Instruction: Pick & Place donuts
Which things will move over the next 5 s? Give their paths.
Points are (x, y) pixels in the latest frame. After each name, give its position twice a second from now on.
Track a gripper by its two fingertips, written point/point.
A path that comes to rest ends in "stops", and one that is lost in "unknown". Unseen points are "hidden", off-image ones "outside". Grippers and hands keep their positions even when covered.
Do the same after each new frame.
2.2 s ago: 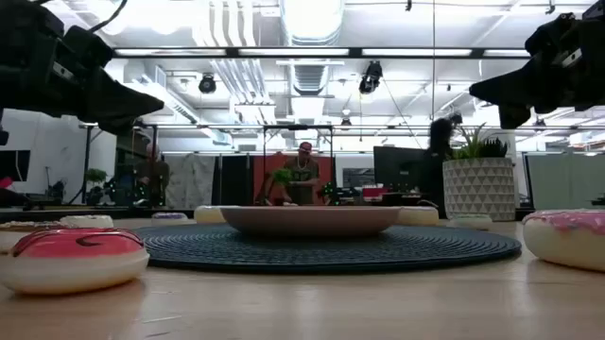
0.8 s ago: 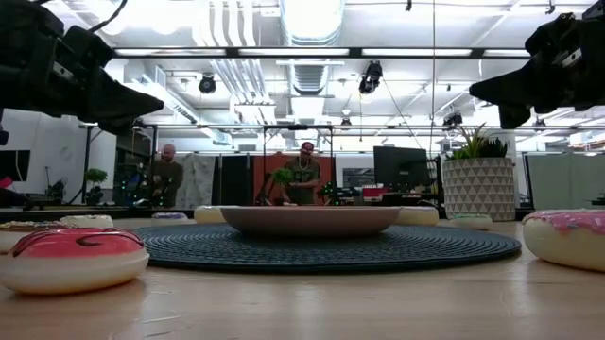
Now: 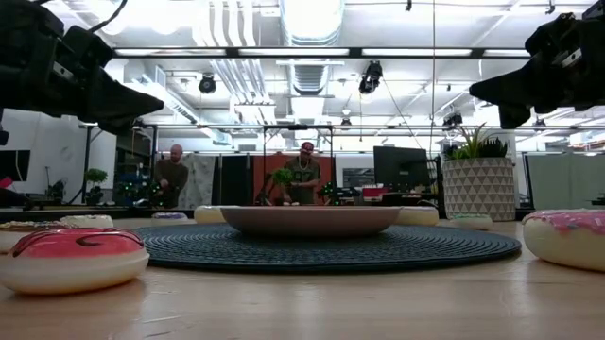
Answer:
robot's right gripper: (470, 91)/(470, 91) (470, 91)/(470, 91) (470, 92)/(470, 92) (470, 91)/(470, 91) (470, 91)/(470, 91) (471, 54)/(471, 54) outside outside outside outside outside

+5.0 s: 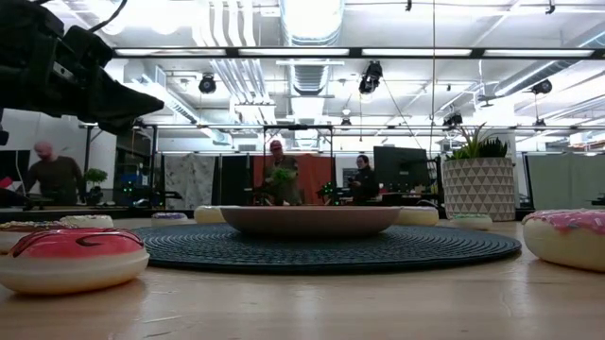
robot's right gripper: outside outside outside outside outside (401, 5)/(401, 5) (405, 42)/(405, 42) (415, 78)/(415, 78) (407, 95)/(407, 95) (401, 112)/(401, 112) (405, 118)/(405, 118)

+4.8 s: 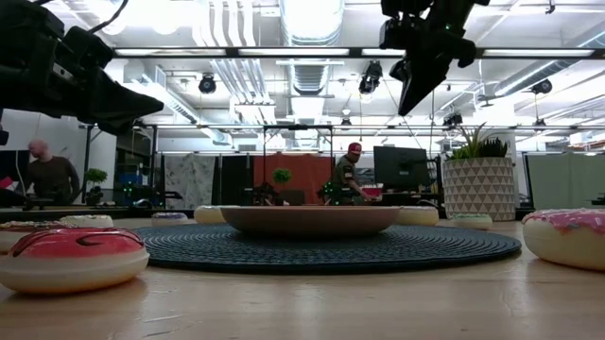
robot's right gripper: (402, 115)/(402, 115) (416, 132)/(416, 132) (424, 146)/(422, 147) (424, 145)/(416, 147) (422, 154)/(410, 156) (421, 173)/(408, 174) (430, 194)/(414, 193) (429, 201)/(412, 198) (427, 214)/(411, 210) (426, 219)/(411, 214) (426, 220)/(413, 215)

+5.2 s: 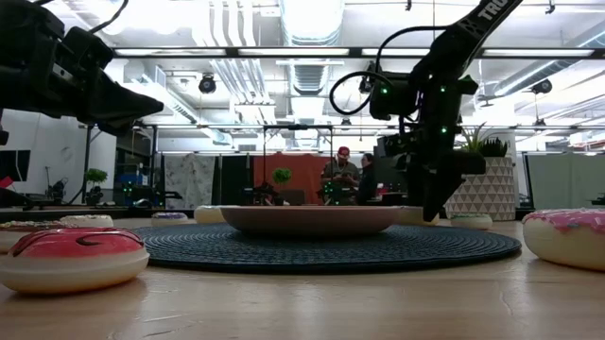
cream donut with pale pink icing: (413, 216) (413, 216) (414, 216) (412, 213) (382, 172) (352, 139) (330, 137) (312, 156) (307, 181) (311, 197) (314, 203)
robot's right gripper: (426, 220)/(414, 216) (424, 222)/(414, 218) (421, 221)/(414, 218) (419, 217)/(413, 214) (385, 173)/(381, 171) (355, 134)/(353, 133) (329, 134)/(328, 133) (308, 156)/(309, 155) (303, 183)/(304, 181) (310, 200)/(311, 198) (312, 205)/(313, 204)

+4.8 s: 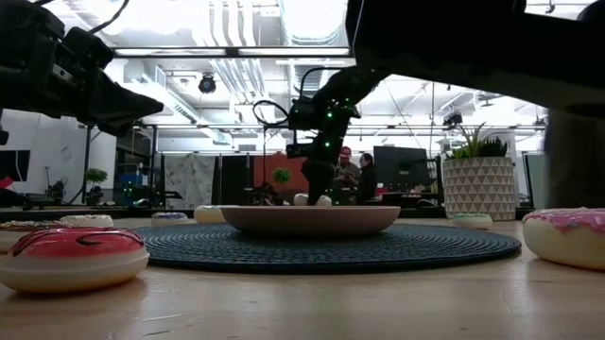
robot's right gripper: (311, 205)/(312, 203) (313, 204)/(314, 202) (306, 194)/(307, 193) (310, 202)/(311, 200) (311, 204)/(312, 202) (311, 204)/(312, 202) (308, 170)/(310, 168) (324, 126)/(324, 127) (366, 111)/(361, 113) (386, 88)/(381, 96) (424, 48)/(405, 61)

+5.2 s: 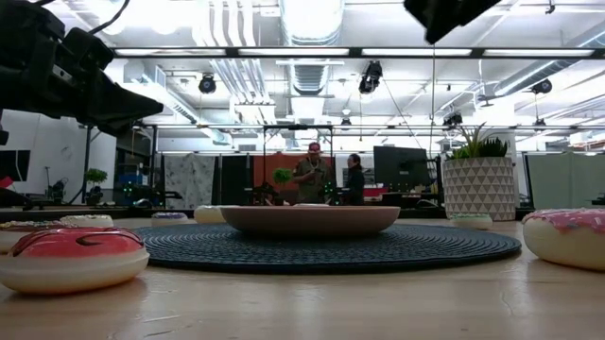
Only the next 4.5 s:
robot's right gripper: (458, 27)/(432, 42) (503, 72)/(477, 83) (486, 113)/(471, 119) (479, 146)/(460, 148) (478, 177)/(452, 175) (476, 202)/(449, 197) (486, 217)/(455, 212) (490, 226)/(458, 219) stops

